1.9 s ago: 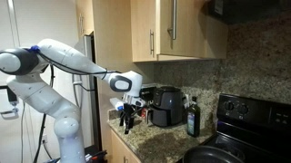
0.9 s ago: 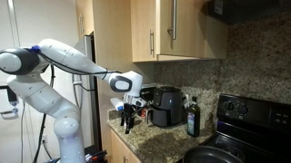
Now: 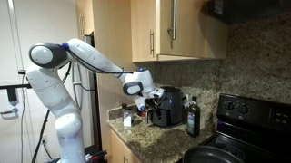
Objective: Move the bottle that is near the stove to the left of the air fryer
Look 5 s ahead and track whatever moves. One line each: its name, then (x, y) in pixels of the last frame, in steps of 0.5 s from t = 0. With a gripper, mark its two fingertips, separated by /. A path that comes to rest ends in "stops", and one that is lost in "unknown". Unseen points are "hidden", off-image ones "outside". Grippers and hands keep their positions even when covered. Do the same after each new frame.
gripper: (161, 118)/(155, 111) (176, 108)/(171, 103) (183, 103)/(177, 98) (191, 99)/(185, 94) (191, 101)/(186, 96) (191, 100)/(185, 95) (192, 98)/(186, 94) (195, 101)/(189, 96) (196, 103)/(190, 98) (196, 102)/(193, 100) (197, 103)/(194, 101)

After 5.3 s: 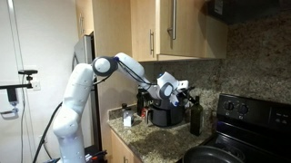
dark green olive oil bottle: (196, 117) (196, 117) (196, 117) (196, 117) (196, 117) (196, 117) (191, 117) (184, 119) (176, 120) (170, 121) (164, 122)
gripper: (197, 103)/(193, 100) (195, 102)/(189, 97) (200, 101)/(193, 97) (201, 102)/(194, 99) (203, 103)/(199, 101) (202, 103)/(199, 102) (197, 103)/(195, 102) (191, 105)/(188, 103) (182, 106)/(179, 105) (173, 106)/(171, 105) (169, 106)/(167, 105)

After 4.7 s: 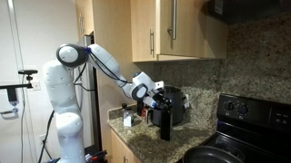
dark green olive oil bottle: (166, 121) (162, 122) (155, 123) (147, 124) (132, 126) (137, 124) (152, 110) (149, 108) (145, 113) (139, 111) (133, 110)
gripper: (171, 106)/(168, 105) (168, 107)/(165, 105) (162, 107)/(159, 106) (156, 107)/(152, 106) (142, 115)/(139, 114) (148, 111)/(145, 109) (160, 97)/(157, 95) (158, 94)/(155, 93) (153, 97)/(150, 96) (142, 96)/(139, 96) (136, 92)/(133, 92)

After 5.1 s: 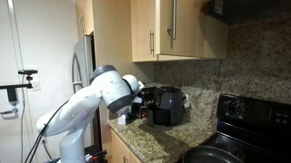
gripper: (136, 92)/(133, 91) (135, 92)/(132, 91) (134, 90)/(131, 90) (135, 90)/(132, 91) (136, 91)/(132, 92) (140, 94)/(132, 94) (141, 96)/(133, 95) (139, 99)/(131, 97) (141, 99)/(133, 97) (140, 100)/(132, 98) (138, 99)/(130, 96)

